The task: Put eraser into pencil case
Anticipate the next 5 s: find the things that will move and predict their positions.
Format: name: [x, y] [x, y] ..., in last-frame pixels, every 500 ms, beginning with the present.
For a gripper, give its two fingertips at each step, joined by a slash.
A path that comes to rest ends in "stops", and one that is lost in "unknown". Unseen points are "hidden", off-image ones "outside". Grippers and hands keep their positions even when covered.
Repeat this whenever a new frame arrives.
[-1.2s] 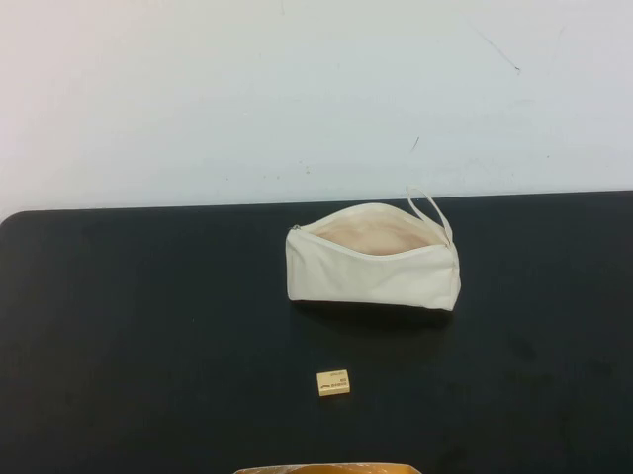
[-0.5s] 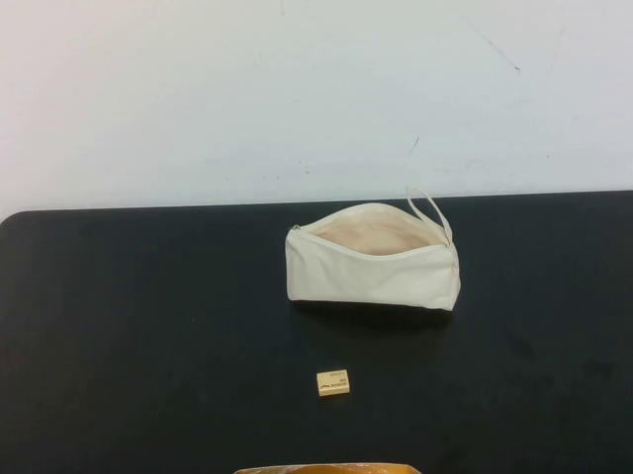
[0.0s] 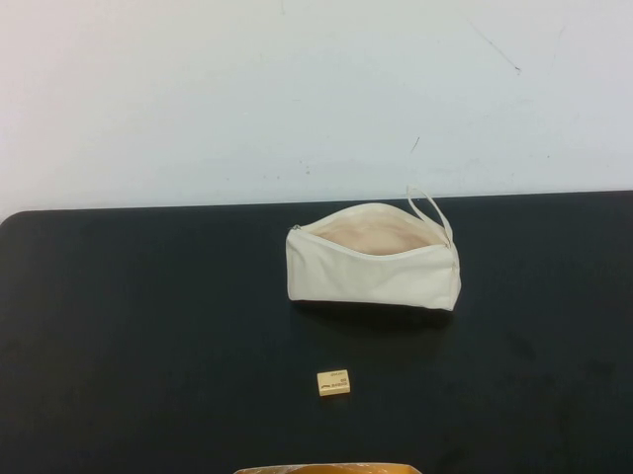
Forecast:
small yellow eraser: [333, 383] [333, 383] [333, 383] [333, 383] [333, 383] [333, 383] [333, 383] [333, 383] [322, 380] [290, 343] [346, 224]
robot's right gripper: outside outside outside outside outside [596, 329]/[596, 329] [401, 348]/[401, 348] [318, 364]/[354, 330] [311, 400]/[356, 378] [270, 359]/[295, 346] [330, 213]/[355, 197]

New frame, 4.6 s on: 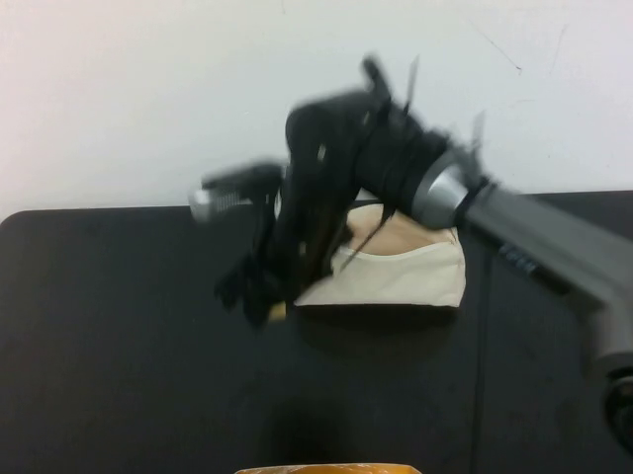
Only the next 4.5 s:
small yellow eraser: [274, 311] [364, 202] hidden hidden hidden hidden hidden hidden hidden hidden
robot's right gripper: [257, 317]/[283, 303] [345, 213]/[370, 198] [356, 212]/[387, 198] outside [574, 104]/[574, 104] outside outside outside outside outside

